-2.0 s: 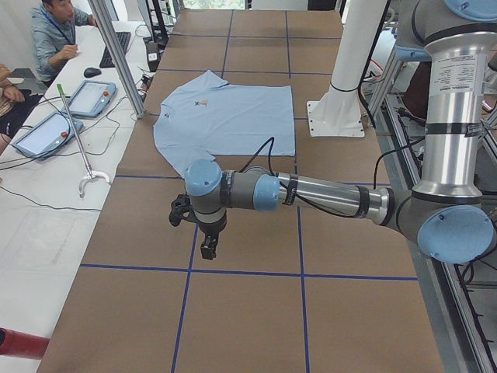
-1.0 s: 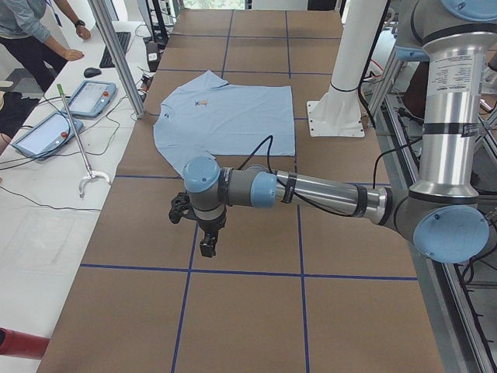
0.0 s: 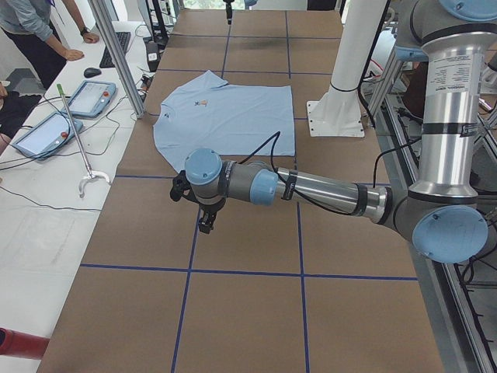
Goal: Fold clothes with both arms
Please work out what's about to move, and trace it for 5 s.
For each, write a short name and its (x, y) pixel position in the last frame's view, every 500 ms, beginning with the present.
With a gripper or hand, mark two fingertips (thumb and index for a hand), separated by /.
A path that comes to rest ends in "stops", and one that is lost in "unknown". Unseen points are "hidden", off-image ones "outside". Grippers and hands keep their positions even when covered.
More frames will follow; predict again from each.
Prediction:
hand of person in grey shirt on the right: (89, 41)/(98, 41) (90, 41)/(98, 41) (90, 41)/(99, 41) (91, 33)/(99, 35) (93, 26)/(99, 30) outside outside outside outside (90, 19)/(96, 23) (91, 20)/(97, 23)
hand of person in beige shirt: (4, 90)/(7, 96) (3, 90)/(7, 96) (3, 90)/(6, 96) (10, 89)/(13, 95) (16, 87)/(20, 94) stops
robot's left gripper: (211, 227)/(221, 202) (205, 222)/(218, 198) (203, 220)/(216, 196) (203, 220)/(216, 196) (203, 219)/(216, 196) (203, 219)/(216, 195) (203, 218)/(217, 195) (204, 219)/(218, 195) (204, 219)/(218, 195) (203, 217)/(216, 193) (194, 194)/(205, 172)
robot's right gripper: (230, 25)/(229, 20) (212, 48)/(213, 43) (206, 68)/(212, 64) (204, 73)/(210, 69) (206, 72)/(210, 69) (208, 71)/(209, 71) (207, 71)/(207, 71) (203, 78)/(203, 78) (199, 88)/(199, 88) (197, 93)/(199, 93) (196, 87)/(203, 85)

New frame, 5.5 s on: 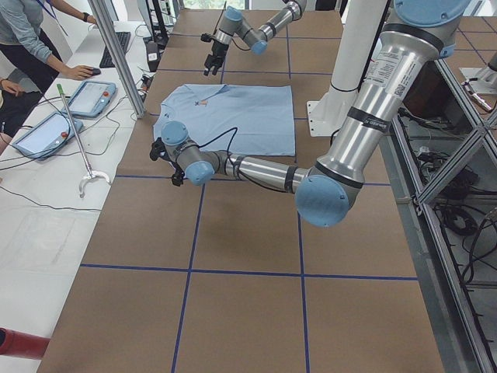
hand of person in grey shirt on the right: (93, 21)/(99, 24) (94, 29)/(101, 31) (96, 37)/(103, 38) stops
hand of person in beige shirt: (19, 86)/(23, 94) (19, 86)/(23, 94) (19, 86)/(23, 94) (19, 86)/(23, 94) (19, 86)/(23, 94) (19, 86)/(23, 94) (20, 88)/(25, 95) (22, 90)/(27, 97) (24, 92)/(30, 98) (31, 93)/(35, 100) (38, 94)/(40, 101)
robot's left gripper: (181, 183)/(190, 165) (186, 177)/(191, 162) (185, 177)/(189, 163) (182, 181)/(185, 168) (182, 181)/(185, 170) (184, 176)/(184, 174) (183, 166)/(183, 166) (192, 138)/(192, 138) (193, 131)/(193, 130) (191, 129)/(191, 129) (199, 127)/(199, 117)
robot's right gripper: (205, 76)/(213, 76) (209, 72)/(217, 72) (210, 70)/(217, 70) (210, 70)/(217, 70) (210, 70)/(217, 70) stops

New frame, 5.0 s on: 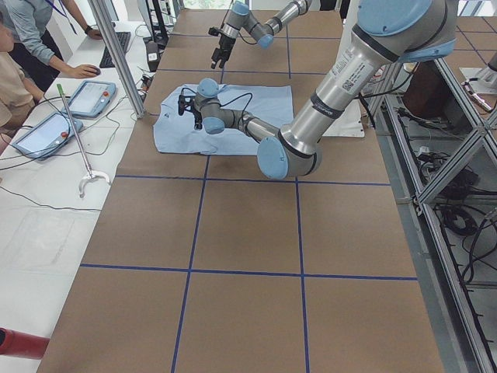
robot's left gripper: (200, 126)/(200, 116) (224, 122)/(224, 104) (230, 123)/(230, 105) (230, 124)/(230, 106) (230, 125)/(230, 106) (230, 125)/(230, 107) (230, 125)/(230, 107) (230, 125)/(230, 107) (230, 125)/(230, 107) (230, 124)/(230, 106) (250, 131)/(247, 114)
robot's right gripper: (214, 70)/(222, 69) (245, 77)/(252, 72) (273, 84)/(280, 80) (286, 87)/(293, 83) (286, 88)/(292, 84) (287, 88)/(291, 85) (287, 88)/(291, 85) (287, 89)/(292, 86) (289, 88)/(291, 87) stops

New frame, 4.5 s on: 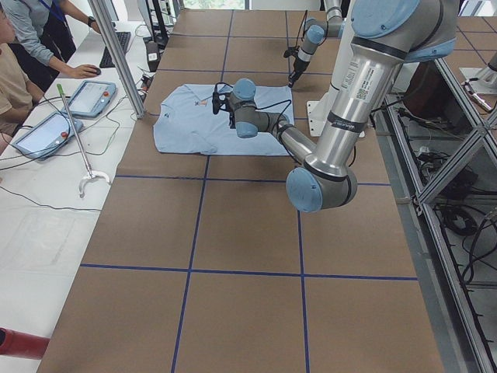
hand of person in grey shirt on the right: (97, 31)/(103, 34) (97, 34)/(104, 36) (96, 37)/(104, 39) (97, 39)/(104, 40) stops
robot's left gripper: (230, 124)/(230, 106) (248, 131)/(246, 113) (277, 146)/(271, 131) (292, 155)/(287, 143) (294, 158)/(290, 148) (294, 152)/(293, 150) (295, 146)/(295, 146) (298, 133)/(298, 133) (303, 118)/(303, 118) (290, 112)/(290, 112) (262, 112)/(261, 111)
robot's right gripper: (290, 87)/(290, 87) (290, 85)/(290, 85) (288, 83)/(288, 83) (288, 83)/(288, 83) (288, 83)/(288, 83) (288, 83)/(288, 83) (291, 81)/(291, 81) (300, 74)/(300, 74) (300, 66)/(300, 66) (285, 59)/(285, 59) (262, 58)/(262, 58)

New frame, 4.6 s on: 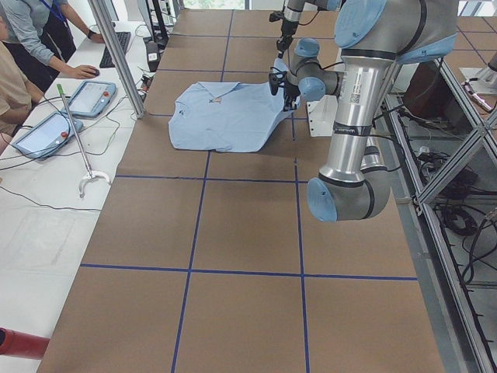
light blue T-shirt: (228, 114) (222, 115) (216, 115) (211, 116) stops
robot's left gripper: (285, 111)/(285, 110) (254, 114)/(254, 114) (223, 123)/(222, 122) (200, 125)/(200, 125) (193, 132)/(193, 132) (191, 134)/(191, 134) (188, 138)/(188, 138) (185, 140)/(185, 139) (185, 141)/(185, 140) (184, 143)/(184, 142) (184, 140)/(183, 129)
robot's right gripper: (281, 59)/(281, 59) (257, 58)/(257, 58) (229, 60)/(229, 60) (212, 64)/(212, 64) (206, 71)/(206, 71) (204, 75)/(204, 75) (204, 76)/(204, 76) (202, 77)/(202, 77) (202, 77)/(202, 77) (200, 77)/(201, 76) (197, 76)/(205, 72)

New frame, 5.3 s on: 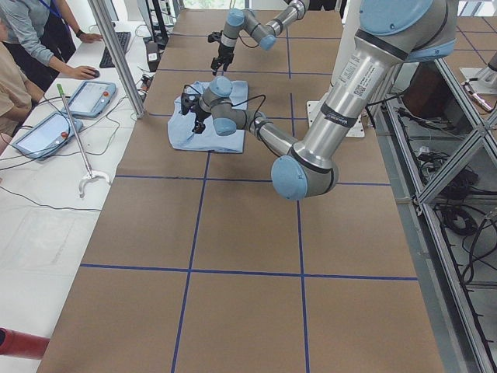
light blue T-shirt: (208, 117) (208, 117) (208, 117) (208, 117) (223, 113) (240, 108) (256, 103) (263, 102) (268, 102) stops
robot's left gripper: (193, 132)/(192, 114) (197, 126)/(196, 107) (197, 122)/(196, 103) (197, 121)/(196, 102) (197, 121)/(196, 102) (199, 120)/(197, 101) (203, 118)/(201, 98) (224, 112)/(221, 93) (252, 118)/(246, 102) (262, 130)/(256, 117) (264, 134)/(258, 123)
robot's right gripper: (212, 75)/(222, 71) (231, 78)/(241, 75) (238, 84)/(247, 80) (241, 85)/(247, 82) (245, 84)/(245, 84) (251, 79)/(252, 79) (293, 70)/(293, 70) (322, 72)/(323, 71) (304, 71)/(310, 66) (276, 67)/(285, 63) (273, 69)/(282, 65)

